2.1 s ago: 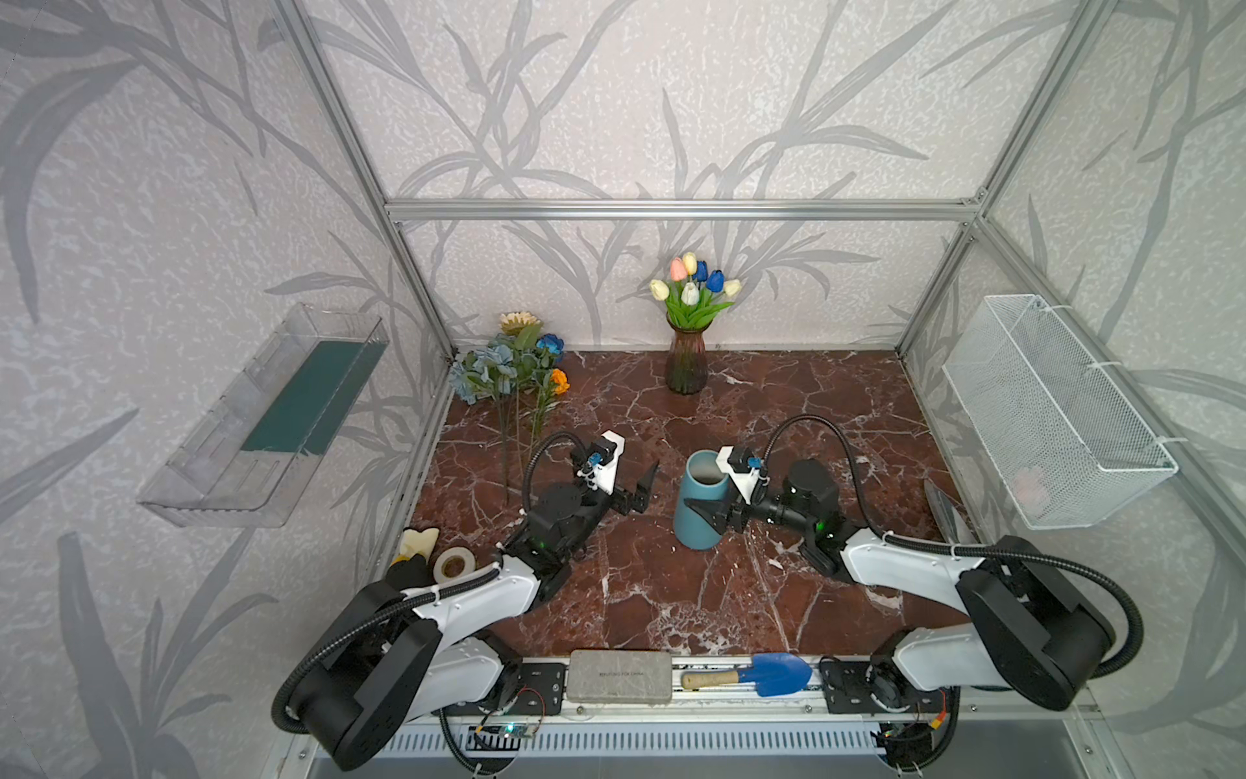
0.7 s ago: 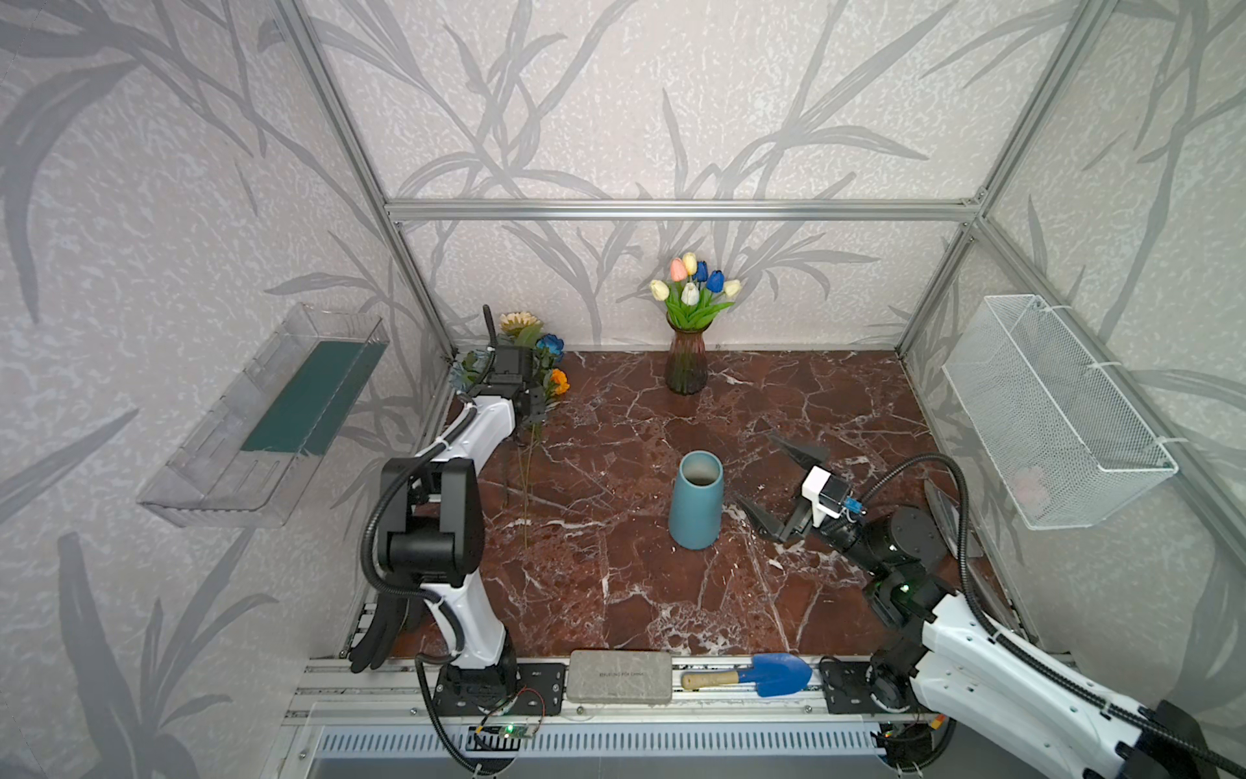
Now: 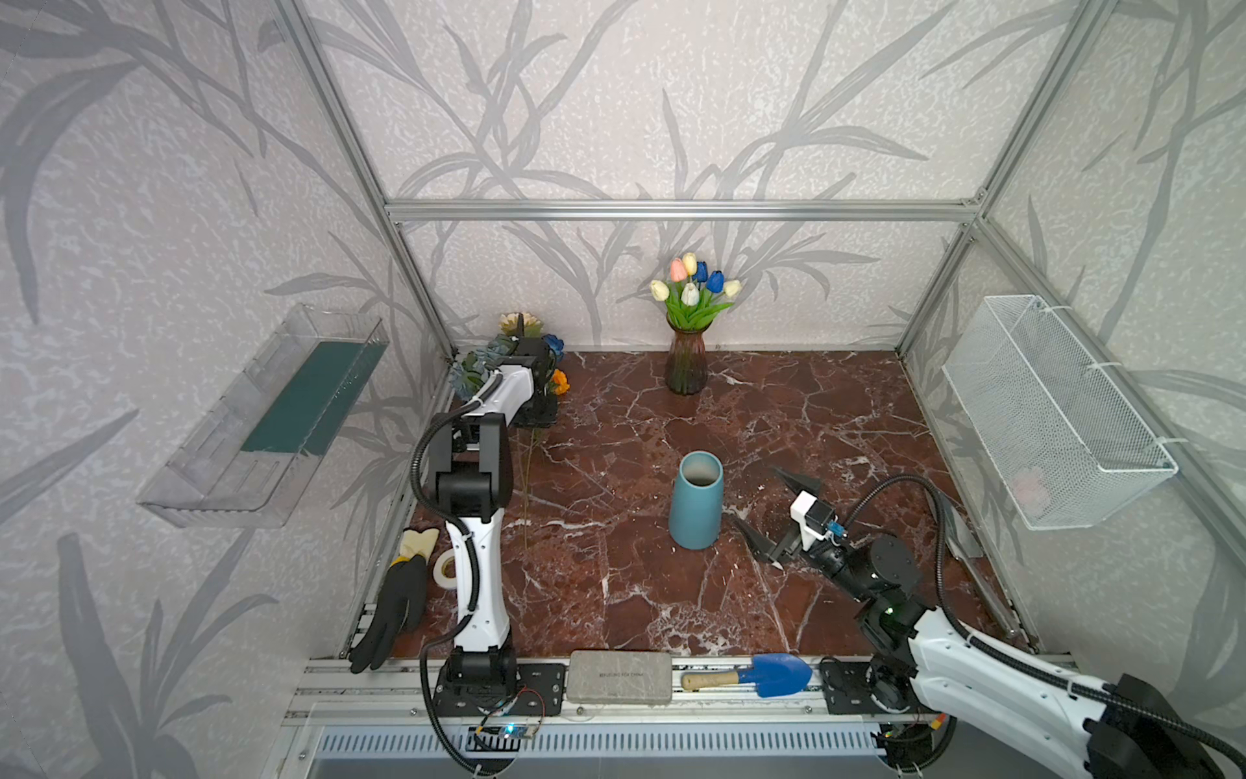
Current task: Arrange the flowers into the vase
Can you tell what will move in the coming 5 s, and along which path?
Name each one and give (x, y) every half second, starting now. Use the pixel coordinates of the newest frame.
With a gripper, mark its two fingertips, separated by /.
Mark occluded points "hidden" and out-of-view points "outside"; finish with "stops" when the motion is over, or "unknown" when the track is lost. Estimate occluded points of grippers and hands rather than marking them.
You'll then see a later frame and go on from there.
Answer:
dark blue rose: (543, 389) (545, 389) (549, 380) (575, 313) (594, 240) (618, 187) (664, 222) (679, 246) (681, 252) (701, 305) (715, 358)
robot's left gripper: (531, 424)/(544, 424) (540, 429)/(540, 429) (549, 422)/(549, 422) (579, 382)/(579, 382) (608, 296)/(608, 296) (648, 287)/(648, 287) (683, 315)/(683, 315) (693, 343)/(693, 343) (693, 319)/(693, 319) (696, 341)/(696, 341) (709, 420)/(710, 421)

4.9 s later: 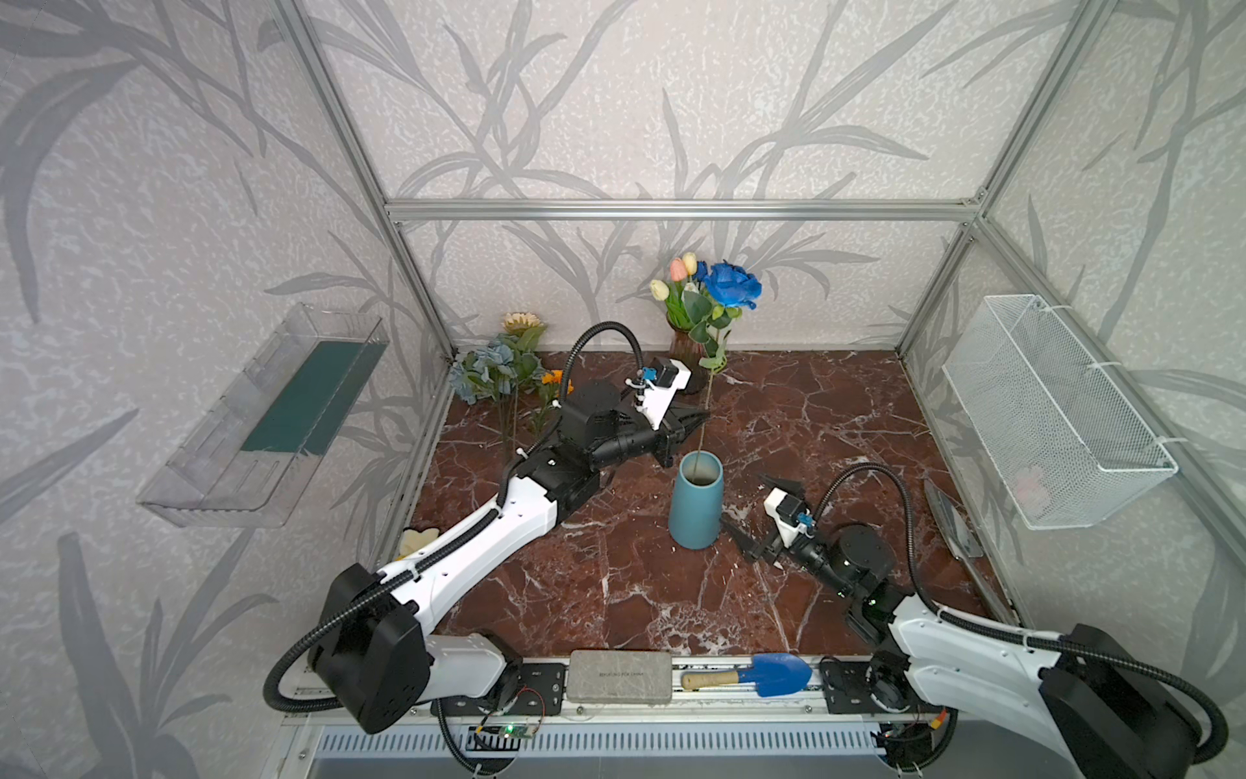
dark blue rose: (716, 347) (707, 392) (679, 386) (667, 377) (654, 369) (646, 362) stops
cream sunflower: (520, 374) (520, 374) (520, 374) (520, 374) (520, 374) (520, 374) (521, 374) (521, 372) (510, 335) (523, 295) (583, 285)
robot's left gripper: (708, 413)/(708, 413) (696, 412)/(711, 434) (642, 382)/(672, 416) (582, 372)/(619, 387) (526, 398)/(548, 394) (506, 420)/(526, 418) (516, 420)/(522, 420) (518, 422)/(518, 422) (514, 391)/(514, 391) (553, 372)/(553, 372) (623, 381)/(623, 381)

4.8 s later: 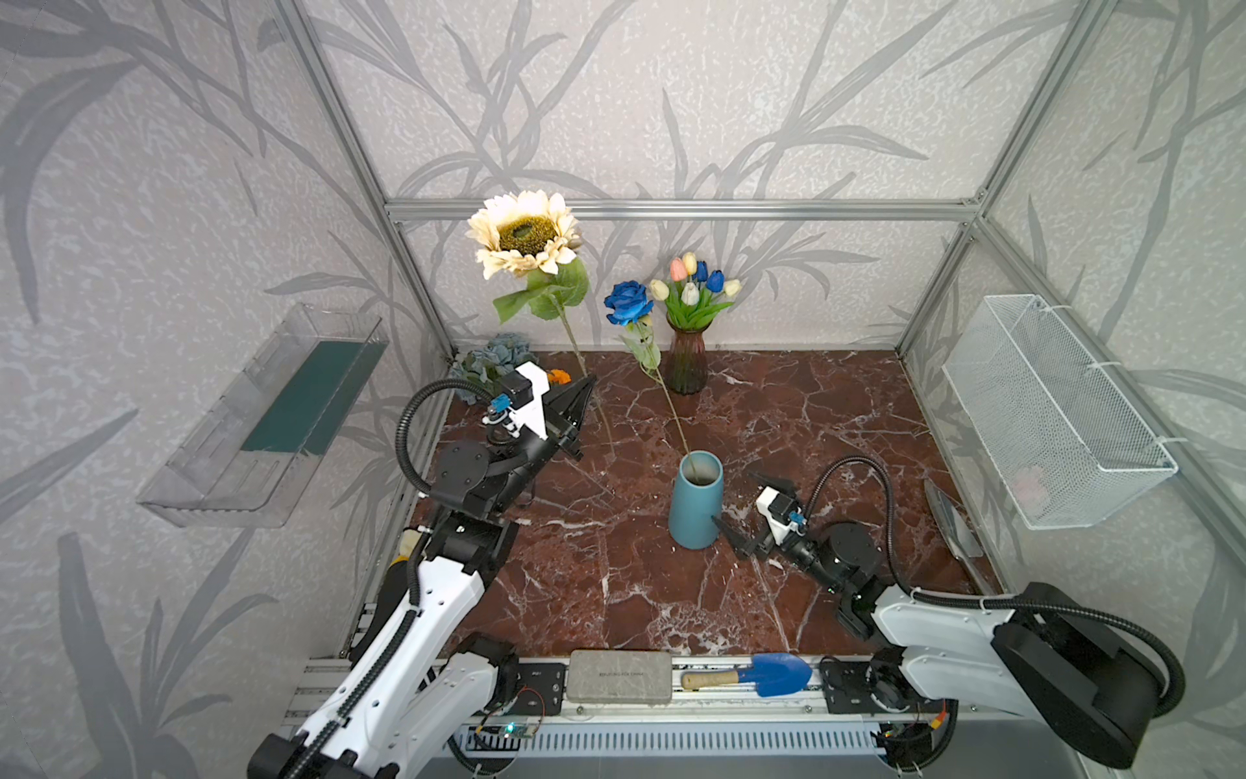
cream sunflower: (547, 284) (636, 286) (700, 294) (737, 354) (719, 373) (723, 375) stops
robot's left gripper: (592, 377)/(592, 377) (673, 382)/(673, 382) (709, 390)/(709, 390) (721, 426)/(723, 429) (702, 430)/(712, 444) (621, 427)/(637, 439) (546, 424)/(567, 422) (536, 420)/(557, 421) (532, 423)/(548, 425) (549, 428)/(550, 428) (561, 425)/(561, 425)

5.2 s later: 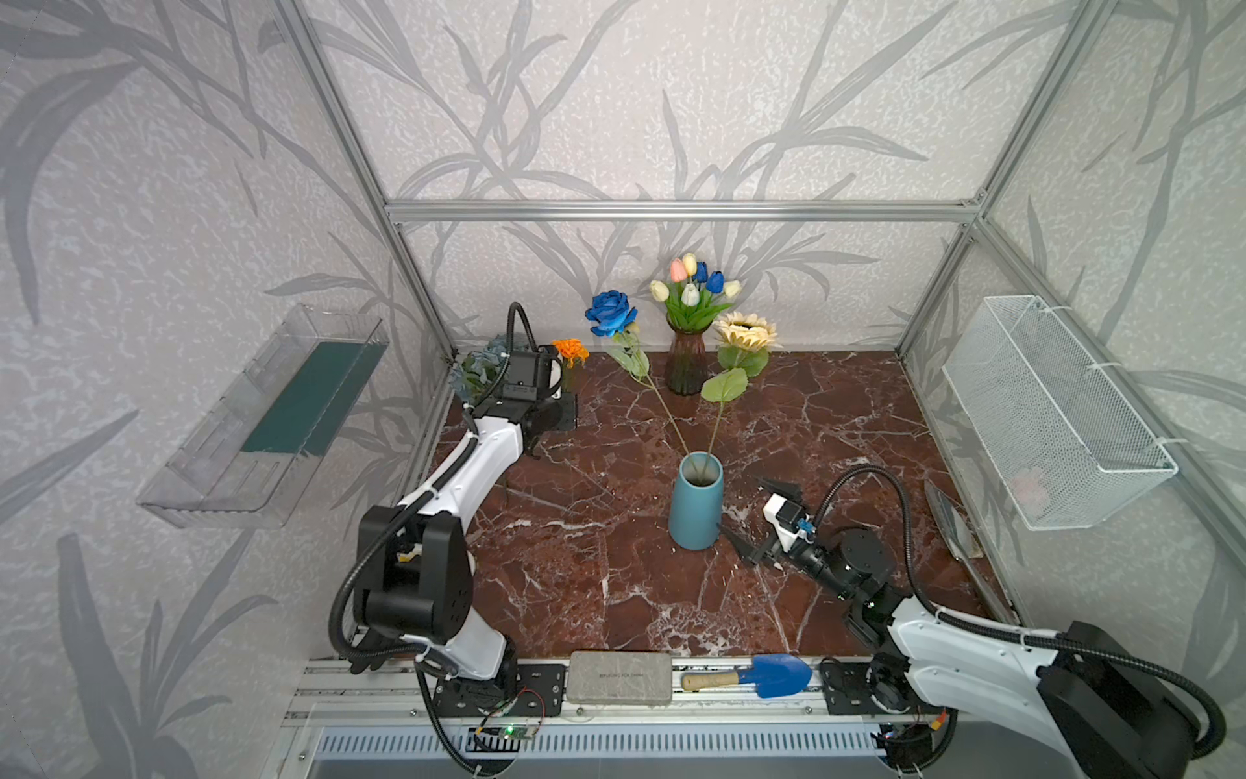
orange marigold: (561, 384) (555, 384) (551, 385) (599, 375) (667, 373) (704, 404) (717, 431) (730, 438) (745, 437) stops
robot's left gripper: (566, 406)/(566, 406) (565, 398)/(565, 398) (581, 389)/(581, 389) (645, 379)/(645, 379) (685, 373)/(685, 373) (709, 418)/(709, 418) (678, 415)/(701, 447) (641, 417)/(675, 468) (510, 421)/(558, 421) (478, 421)/(517, 411) (495, 450)/(516, 446)

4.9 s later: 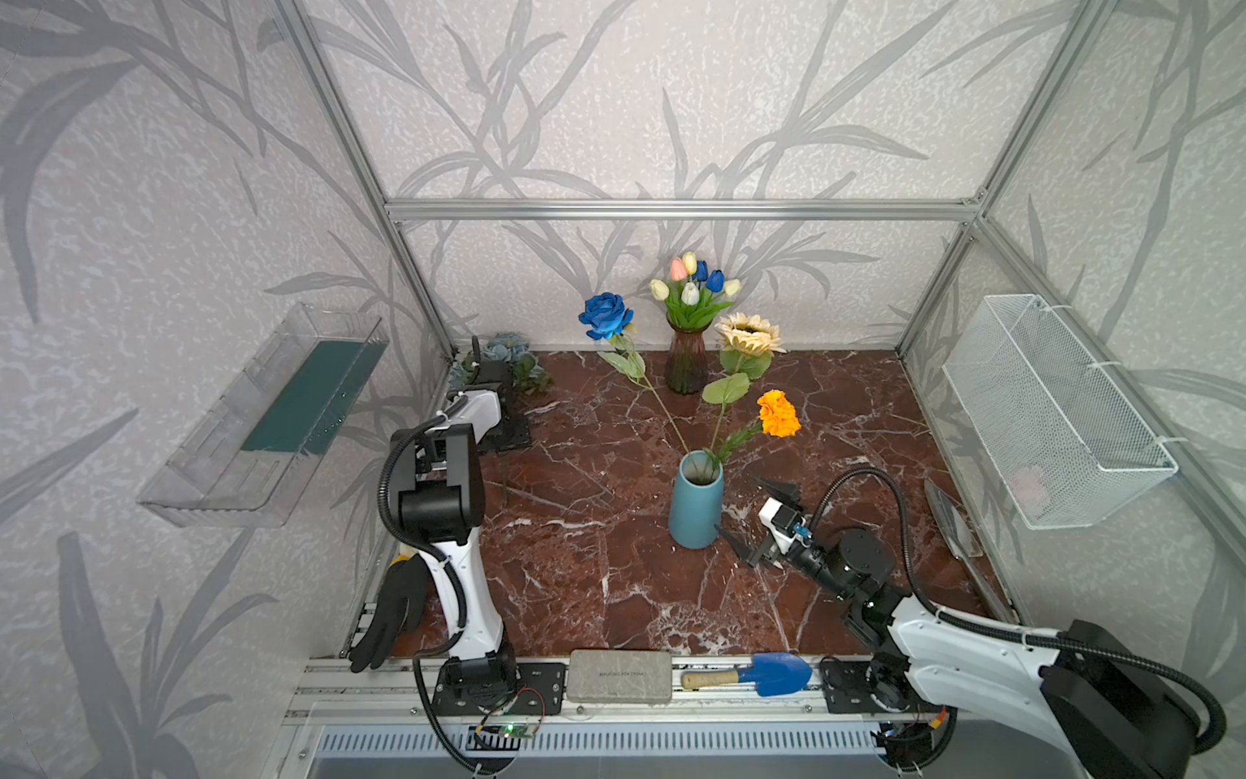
light blue rose bouquet: (495, 384) (495, 384) (495, 384) (504, 376) (509, 327) (508, 312) (532, 352) (570, 370) (657, 345) (708, 338) (706, 354)
robot's left gripper: (490, 449)/(520, 444) (505, 448)/(510, 447) (510, 446)/(512, 446) (516, 442)/(518, 441) (528, 413)/(531, 412) (538, 410)/(541, 410) (557, 444)/(560, 445) (599, 451)/(602, 454) (677, 432)/(679, 435) (709, 420)/(711, 423) (707, 431)/(708, 433)

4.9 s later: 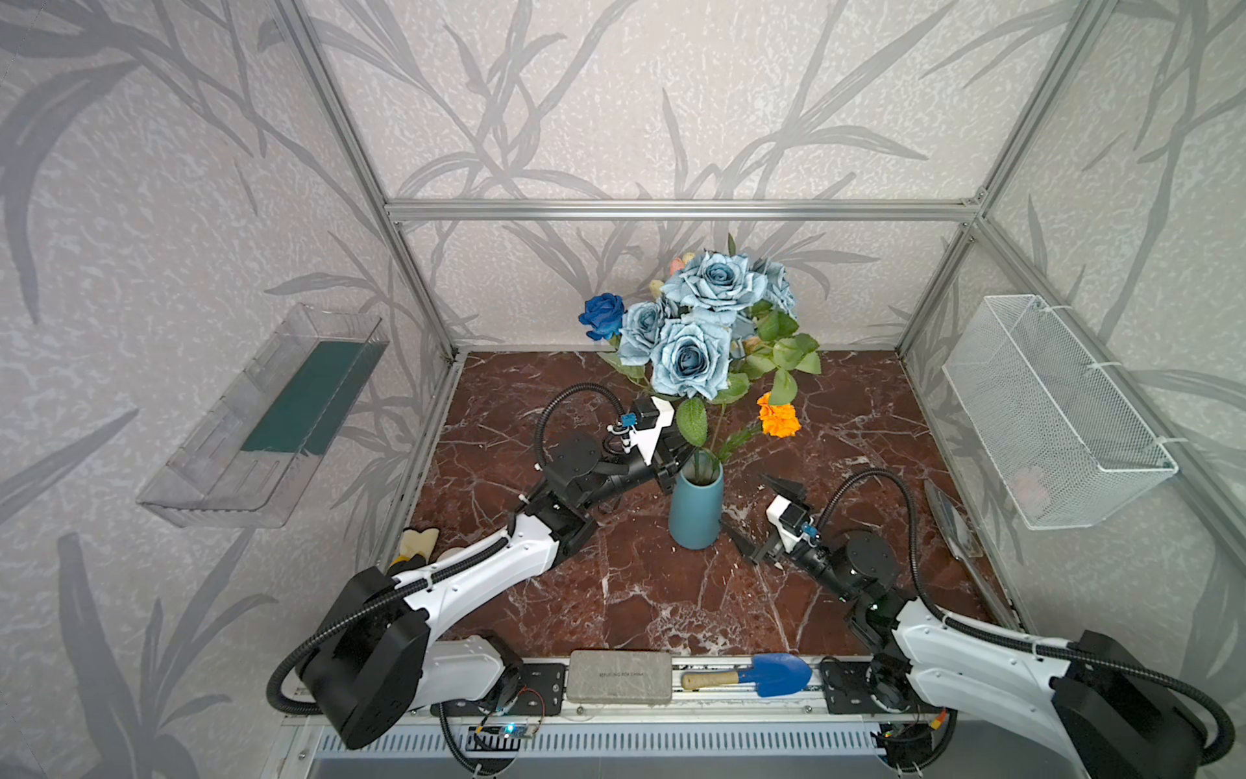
dark blue rose: (631, 368) (631, 368) (631, 368) (633, 366) (637, 361) (651, 347) (706, 302) (762, 259) (750, 247) stops
cream sunflower: (736, 382) (741, 383) (741, 382) (742, 383) (746, 381) (757, 369) (799, 335) (837, 305) (830, 285) stops
orange marigold: (753, 436) (753, 435) (755, 437) (754, 436) (753, 427) (763, 413) (800, 377) (829, 345) (827, 324) stops
light blue rose bouquet: (707, 347) (704, 404) (698, 429) (690, 427) (689, 421) (700, 401) (742, 351) (774, 309) (774, 291) stops
teal vase: (695, 499) (695, 499) (695, 499) (695, 500) (697, 498) (705, 484) (736, 439) (764, 397) (766, 379) stops
robot's left gripper: (708, 427)/(709, 430) (700, 450)/(703, 454) (684, 448)/(695, 464) (634, 457)/(667, 491) (631, 471)/(665, 504) (628, 466)/(664, 496) (622, 460)/(659, 488) (621, 457)/(659, 486) (623, 460)/(659, 489) (621, 457)/(659, 486) (612, 448)/(651, 475)
robot's right gripper: (721, 520)/(755, 475) (718, 523)/(751, 478) (714, 527)/(745, 481) (689, 502)/(719, 461) (674, 491)/(697, 459) (677, 483)/(700, 451) (714, 419)/(741, 397) (751, 374)/(780, 359) (748, 351)/(777, 337) (750, 350)/(779, 335) (764, 352)/(804, 335)

